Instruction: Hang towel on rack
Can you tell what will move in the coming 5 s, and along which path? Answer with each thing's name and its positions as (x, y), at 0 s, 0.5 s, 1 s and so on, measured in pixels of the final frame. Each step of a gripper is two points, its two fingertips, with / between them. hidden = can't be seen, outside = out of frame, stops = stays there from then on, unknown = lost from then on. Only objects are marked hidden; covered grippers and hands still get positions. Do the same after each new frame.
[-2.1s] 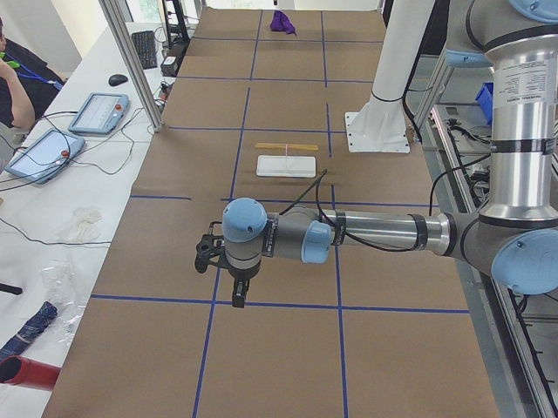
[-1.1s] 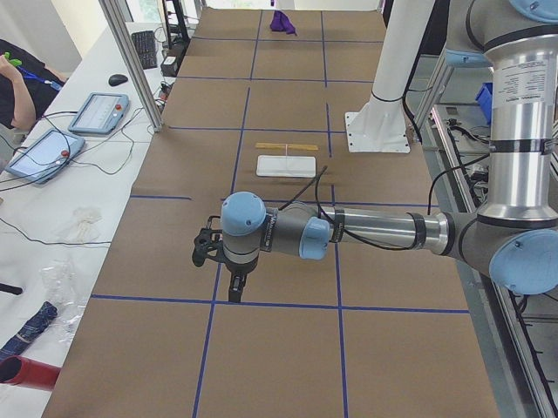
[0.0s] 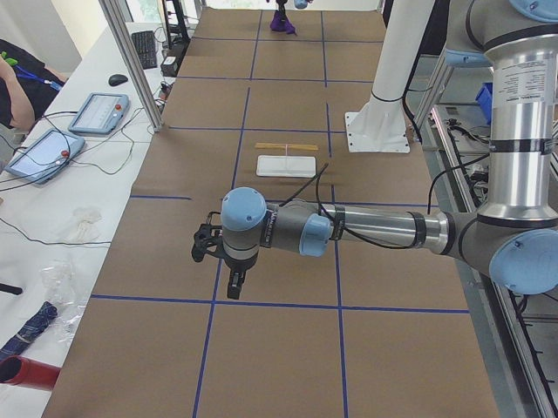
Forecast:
purple towel: (282, 24) (281, 23) (281, 23) (265, 14) (247, 7) (239, 22) (236, 38) (254, 57) (271, 75) (275, 75) (275, 77)
robot's left gripper: (236, 292)/(243, 261) (235, 292)/(243, 261) (235, 291)/(243, 260) (229, 285)/(238, 254) (202, 260)/(218, 233) (194, 216)/(207, 191) (205, 155)/(209, 130) (227, 121)/(225, 96) (245, 98)/(241, 74) (256, 89)/(253, 65) (261, 84)/(259, 62)
robot's right gripper: (286, 28)/(285, 21) (288, 29)/(286, 24) (286, 27)/(286, 27) (276, 15)/(276, 15) (251, 5)/(251, 4) (234, 19)/(234, 18) (241, 38)/(241, 37) (264, 66)/(263, 66) (275, 78)/(274, 78) stops

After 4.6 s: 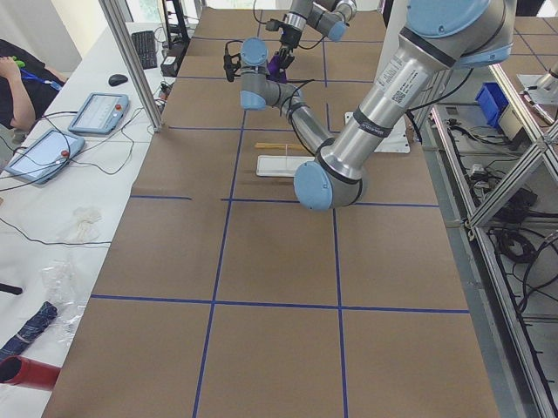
purple towel: (276, 75) (275, 77) (274, 80) (274, 83) (273, 93) (272, 103) (270, 105) (272, 103) (281, 100) (289, 100) (286, 120)
robot's left gripper: (256, 88)/(253, 64) (262, 84)/(259, 62) (266, 81)/(264, 62) (265, 73)/(265, 70) (265, 72)/(265, 72) (265, 71)/(265, 71) (266, 69)/(266, 68) (258, 62)/(258, 62) (266, 62)/(266, 61) (283, 71)/(283, 70) (284, 96)/(284, 95)
robot's right gripper: (278, 79)/(277, 79) (278, 78)/(278, 78) (279, 78)/(278, 78) (279, 78)/(278, 78) (279, 79)/(278, 79) (284, 77)/(277, 76) (301, 63)/(293, 60) (303, 50)/(297, 42) (284, 37)/(278, 26) (276, 21)/(271, 11) (273, 8)/(269, 1)

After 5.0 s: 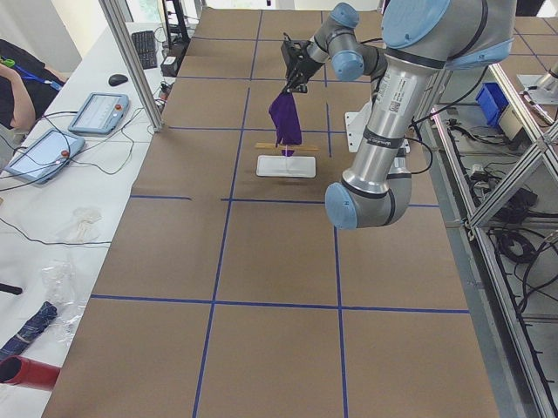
purple towel: (286, 119) (285, 136) (285, 152) (284, 160) stops
robot's left gripper: (284, 94)/(284, 93) (280, 131)/(280, 130) (275, 154)/(274, 151) (274, 160)/(272, 147) (241, 174)/(247, 161) (210, 216)/(223, 197) (210, 283)/(224, 255) (228, 314)/(236, 283) stops
robot's right gripper: (273, 9)/(269, 1) (272, 4)/outside (272, 2)/outside (274, 3)/outside (279, 8)/(278, 1) stops

